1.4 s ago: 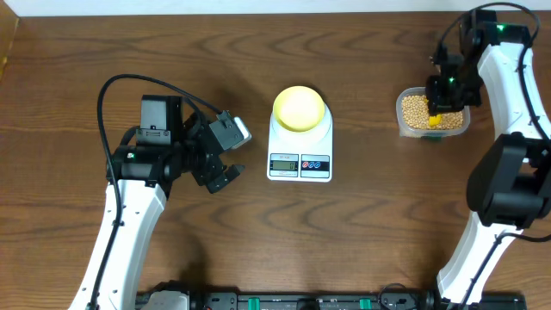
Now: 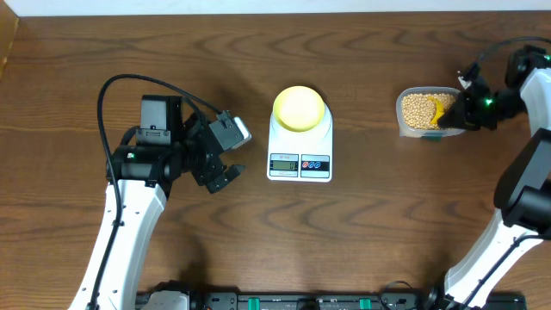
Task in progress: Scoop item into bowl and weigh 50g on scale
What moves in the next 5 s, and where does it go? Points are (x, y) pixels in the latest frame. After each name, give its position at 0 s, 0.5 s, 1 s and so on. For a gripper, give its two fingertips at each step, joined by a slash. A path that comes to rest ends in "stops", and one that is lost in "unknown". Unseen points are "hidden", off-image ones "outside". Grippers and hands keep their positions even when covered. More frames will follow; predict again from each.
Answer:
yellow plastic scoop: (437, 110) (445, 109) (453, 107) (461, 106) (456, 103) (428, 96) (386, 91) (350, 86) (326, 84) (312, 97) (308, 91)
robot's right gripper: (441, 123)/(441, 123) (443, 125)/(443, 125) (451, 123)/(451, 123) (471, 119)/(471, 119) (467, 117)/(467, 117) (439, 112)/(439, 112) (397, 105)/(397, 105) (363, 97)/(363, 97) (337, 94)/(337, 94) (325, 109)/(325, 109) (321, 101)/(321, 101)

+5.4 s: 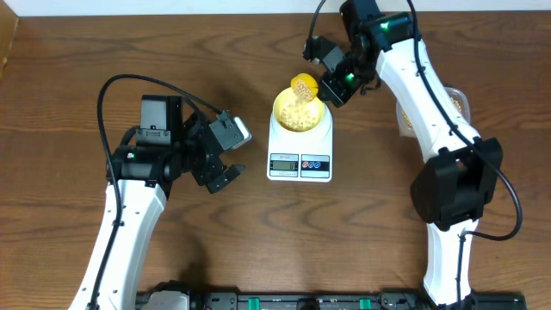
yellow plastic scoop: (306, 87) (305, 87) (304, 86) (302, 87) (337, 78) (395, 64) (428, 71) (424, 103) (430, 104) (429, 107) (420, 106)
robot's right gripper: (320, 96)/(320, 96) (322, 96)/(322, 96) (320, 94)/(320, 94) (320, 94)/(320, 94) (320, 94)/(320, 94) (402, 56)/(402, 56) (439, 89)/(439, 89) (432, 114)/(432, 114) (443, 112)/(443, 112) (436, 115)/(436, 115) (425, 116)/(425, 116)

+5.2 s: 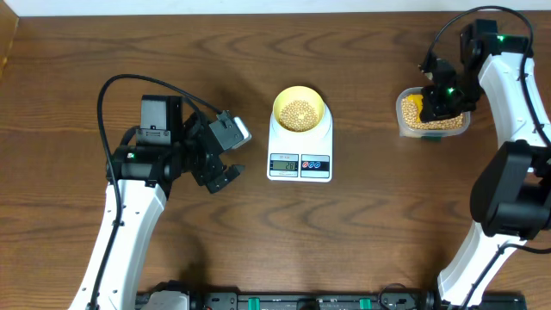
yellow plastic scoop: (417, 106) (418, 107) (433, 105) (433, 97) (419, 87) (377, 76) (342, 77) (317, 95) (306, 98) (304, 97) (303, 94)
robot's right gripper: (422, 118)/(422, 118) (422, 120)/(422, 120) (441, 116)/(441, 116) (457, 112)/(457, 112) (432, 102)/(432, 102) (386, 88)/(386, 88) (349, 88)/(349, 88) (327, 106)/(327, 106) (322, 112)/(322, 112) (322, 105)/(322, 105) (323, 102)/(323, 102)

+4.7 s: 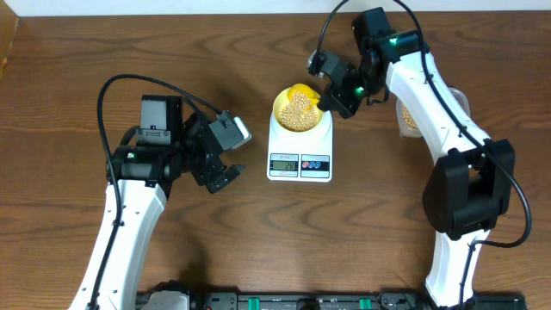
yellow plastic scoop: (303, 97) (303, 93) (304, 88) (314, 79) (369, 57) (401, 60) (408, 82) (414, 104) (429, 101) (443, 98) (451, 98)
robot's right gripper: (320, 106)/(320, 106) (320, 103)/(320, 103) (322, 96)/(322, 96) (325, 94)/(325, 94) (383, 59)/(383, 59) (421, 73)/(421, 73) (426, 110)/(426, 110) (424, 125)/(424, 125) (432, 115)/(432, 115) (451, 115)/(451, 115) (463, 118)/(463, 118)

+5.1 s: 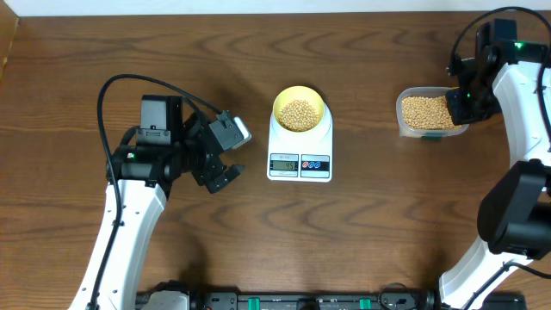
yellow plastic scoop: (453, 98) (448, 102) (437, 104) (434, 104) (439, 102) (445, 101) (406, 78) (368, 55) (338, 67) (315, 86) (307, 95)
robot's right gripper: (464, 118)/(464, 118) (457, 123)/(457, 123) (444, 122)/(444, 122) (435, 128)/(435, 128) (426, 126)/(426, 126) (449, 122)/(449, 122) (425, 106)/(425, 106) (371, 78)/(371, 78) (336, 86)/(336, 86) (321, 108)/(321, 108) (313, 116)/(313, 116)

